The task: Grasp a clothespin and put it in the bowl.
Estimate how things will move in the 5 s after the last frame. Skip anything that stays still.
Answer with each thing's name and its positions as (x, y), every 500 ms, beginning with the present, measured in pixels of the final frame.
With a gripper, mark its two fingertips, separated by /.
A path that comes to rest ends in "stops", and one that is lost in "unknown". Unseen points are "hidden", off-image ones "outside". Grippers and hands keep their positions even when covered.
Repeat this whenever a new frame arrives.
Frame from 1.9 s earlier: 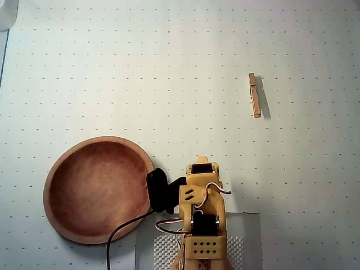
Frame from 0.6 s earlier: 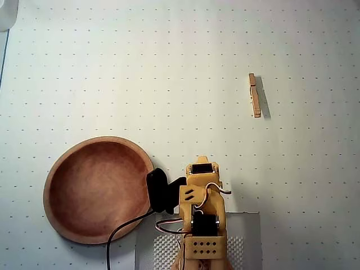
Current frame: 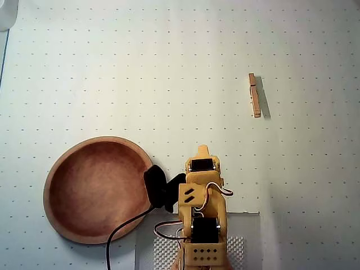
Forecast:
gripper: (203, 146)/(203, 146) (205, 140)/(205, 140) (207, 134)/(207, 134) (244, 118)/(244, 118) (268, 114)/(268, 114) (263, 134)/(263, 134) (245, 137)/(245, 137) (257, 116)/(257, 116) (273, 121)/(273, 121) (266, 119)/(253, 120) (274, 101)/(253, 102)

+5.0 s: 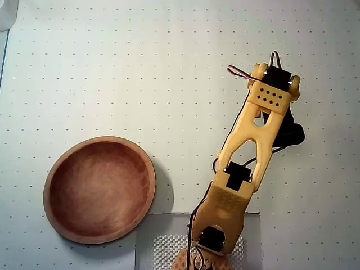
wooden clothespin: (255, 95) (255, 95) hidden hidden hidden hidden hidden (258, 71) (244, 68) (224, 76) (186, 95)
gripper: (274, 101)/(253, 102) (273, 104)/(252, 104) (267, 110)/(247, 110) (269, 103)/(249, 103) (267, 107)/(248, 107) (264, 114)/(257, 114) (264, 113)/(259, 113) (265, 91)/(261, 91) (250, 81)/(245, 81) (230, 106)/(225, 106) (191, 124)/(186, 124)

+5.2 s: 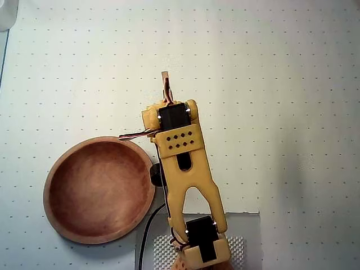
wooden clothespin: (168, 101) hidden hidden hidden hidden hidden hidden hidden hidden (110, 192) (110, 192)
gripper: (175, 127)/(170, 127) (146, 154)/(141, 156) (134, 167)/(129, 169) (124, 181)/(120, 184) (121, 188)/(117, 191) (113, 198)/(109, 201) (117, 201)/(108, 208) (117, 202)/(104, 211) (117, 178)/(117, 178) (158, 138)/(158, 138) (196, 120)/(196, 120)

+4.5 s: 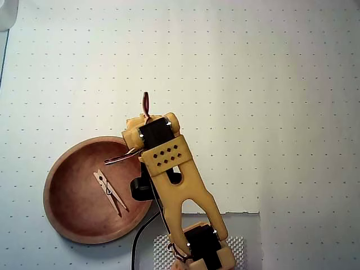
gripper: (158, 138)/(158, 138) (196, 120)/(196, 120) (211, 94)/(211, 94) (216, 105)/(216, 105) (215, 119)/(215, 119) (214, 122)/(214, 122) (203, 135)/(203, 135) (199, 145)/(199, 145) (199, 150)/(199, 150) (204, 154)/(204, 154) (204, 157)/(204, 157)

